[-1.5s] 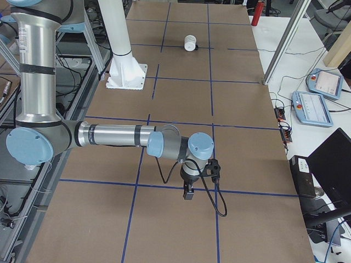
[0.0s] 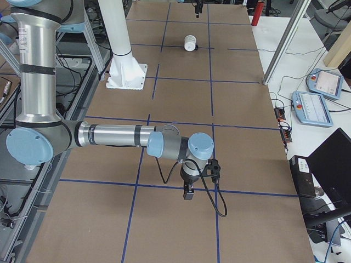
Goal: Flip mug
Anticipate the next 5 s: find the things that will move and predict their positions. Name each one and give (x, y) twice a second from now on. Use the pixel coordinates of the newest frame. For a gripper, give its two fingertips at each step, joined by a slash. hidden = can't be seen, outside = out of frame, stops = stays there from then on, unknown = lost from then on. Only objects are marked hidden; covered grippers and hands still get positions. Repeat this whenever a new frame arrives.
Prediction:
white mug: (190, 43) (190, 43) (190, 43) (190, 43) (190, 43) (191, 44) (191, 45) (192, 46) (193, 49) (191, 56) (188, 64)
right gripper: (197, 18)/(197, 16) (194, 26)/(194, 23) (192, 30)/(192, 28) (191, 33)/(191, 31) (190, 36)/(190, 34) (191, 39)/(191, 37) (191, 41)/(191, 39) (192, 44)/(192, 42) (194, 48)/(194, 45) (193, 57)/(193, 55) (190, 67)/(190, 65)

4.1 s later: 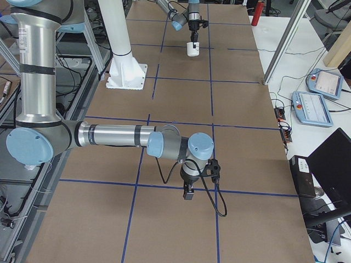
white mug: (193, 49) (190, 57) (187, 65) (184, 68) (181, 71) stops
right gripper: (195, 48)/(195, 46) (192, 58)/(192, 56) (190, 68)/(190, 66) (187, 71)/(187, 69) (185, 74)/(185, 72) (185, 69)/(185, 66) (192, 49)/(192, 47) (197, 31)/(197, 29) (202, 18)/(202, 15) outside outside

